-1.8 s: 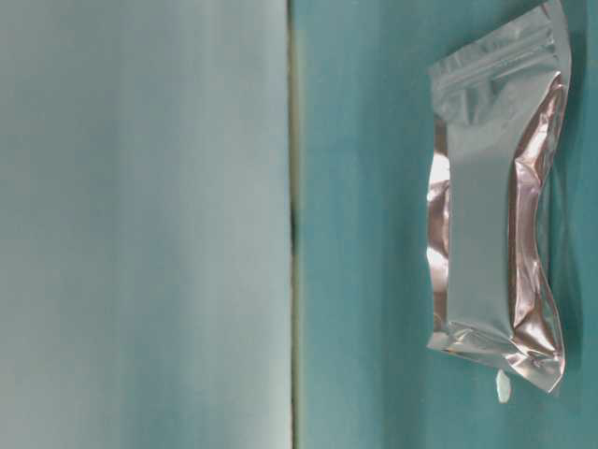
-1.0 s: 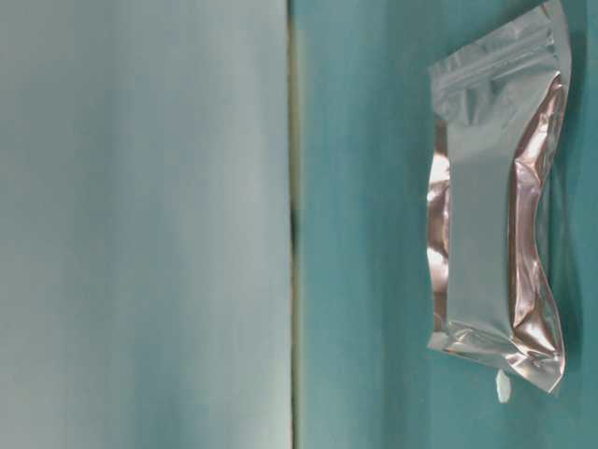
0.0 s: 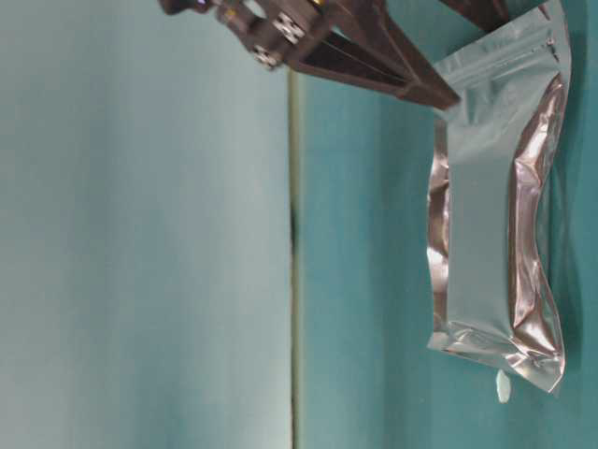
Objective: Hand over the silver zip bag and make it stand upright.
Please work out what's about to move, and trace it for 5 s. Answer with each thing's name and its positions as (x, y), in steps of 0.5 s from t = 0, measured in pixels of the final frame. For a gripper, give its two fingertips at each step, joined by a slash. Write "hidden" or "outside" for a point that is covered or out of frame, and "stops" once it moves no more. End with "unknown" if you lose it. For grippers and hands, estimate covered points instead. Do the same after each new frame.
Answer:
silver zip bag: (495, 205) (495, 205) (489, 205) (481, 212) (434, 210) (370, 192) (316, 202) (295, 215) (316, 209) (324, 208) (331, 207)
left gripper: (457, 102)/(510, 34) (462, 137)/(513, 66) (491, 133)/(518, 95) (499, 123)/(505, 117) (388, 136)/(393, 131) (275, 160)/(278, 154) (225, 195)/(225, 191) (213, 209)/(213, 206) (238, 206)/(238, 203) (250, 206)/(250, 203) (263, 206)/(263, 203)

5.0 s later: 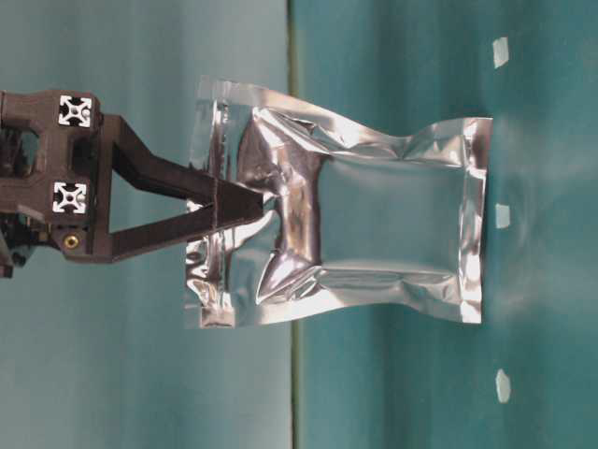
silver zip bag: (331, 207) (337, 203) (342, 200) (342, 200) (342, 203) (343, 204) (343, 204) (340, 197) (336, 193) stops
left gripper: (263, 206)/(263, 203) (275, 202)/(274, 199) (284, 198)/(283, 196) (286, 199)/(285, 197) (285, 204)/(284, 201) (284, 204)/(283, 201) (284, 202)/(283, 199) (284, 195)/(270, 198) (221, 171)/(201, 188) (118, 126)/(111, 153) (91, 69)/(91, 103)
right gripper: outside outside (397, 366)/(361, 352) (401, 269)/(373, 275) (444, 205)/(398, 225) (444, 196)/(418, 210) (440, 200)/(427, 207) (438, 196)/(426, 204) stops

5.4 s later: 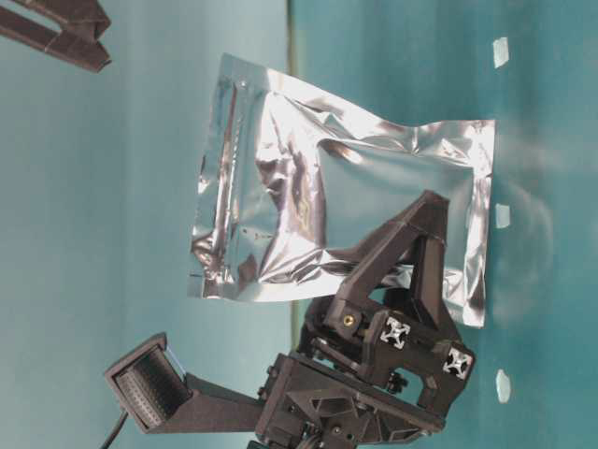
left gripper: (107, 23)/(106, 64) (111, 12)/(109, 56) (114, 12)/(111, 56) (117, 10)/(113, 55) (121, 7)/(116, 53) (122, 7)/(118, 54) (128, 7)/(122, 53) (134, 2)/(128, 50) (138, 0)/(130, 48) stops

